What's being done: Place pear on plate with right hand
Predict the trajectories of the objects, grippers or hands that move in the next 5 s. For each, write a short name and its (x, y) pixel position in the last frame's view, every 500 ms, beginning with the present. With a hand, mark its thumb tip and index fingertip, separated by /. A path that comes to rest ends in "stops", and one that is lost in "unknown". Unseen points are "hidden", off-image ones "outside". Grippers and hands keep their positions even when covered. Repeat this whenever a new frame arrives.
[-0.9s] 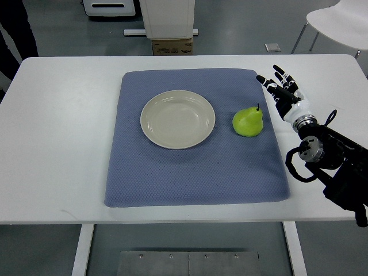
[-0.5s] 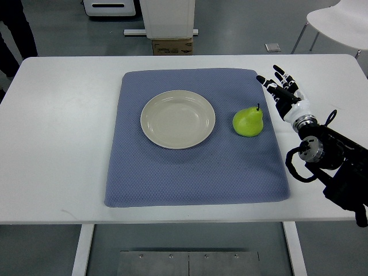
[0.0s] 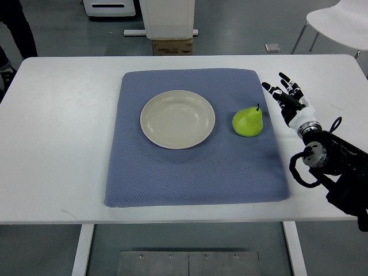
green pear: (248, 122) (248, 122) (248, 122) (248, 122) (248, 122) (248, 122) (248, 122) (248, 122) (248, 121) (247, 117) (250, 104)
five-fingered robot hand: (263, 84)/(280, 74) (265, 67)/(284, 55) (261, 76)/(278, 57) (259, 103)/(271, 75) (256, 129)/(264, 92) (238, 134)/(243, 95) (238, 133)/(243, 95) (244, 135)/(249, 98) (241, 137)/(246, 101) (239, 131)/(243, 103) (241, 118)/(246, 89)

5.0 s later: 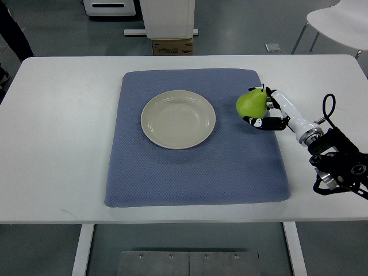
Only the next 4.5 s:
green pear: (252, 104) (222, 97) (194, 95) (178, 107) (173, 111) (170, 118) (167, 122) stops
five-fingered robot hand: (244, 118)/(249, 90) (214, 113)/(218, 82) (187, 111)/(190, 79) (171, 124)/(172, 92) (166, 127)/(167, 96) (169, 130)/(169, 94) (175, 128)/(175, 87) (201, 110)/(207, 74) (237, 87)/(253, 57) (258, 82)/(278, 64)

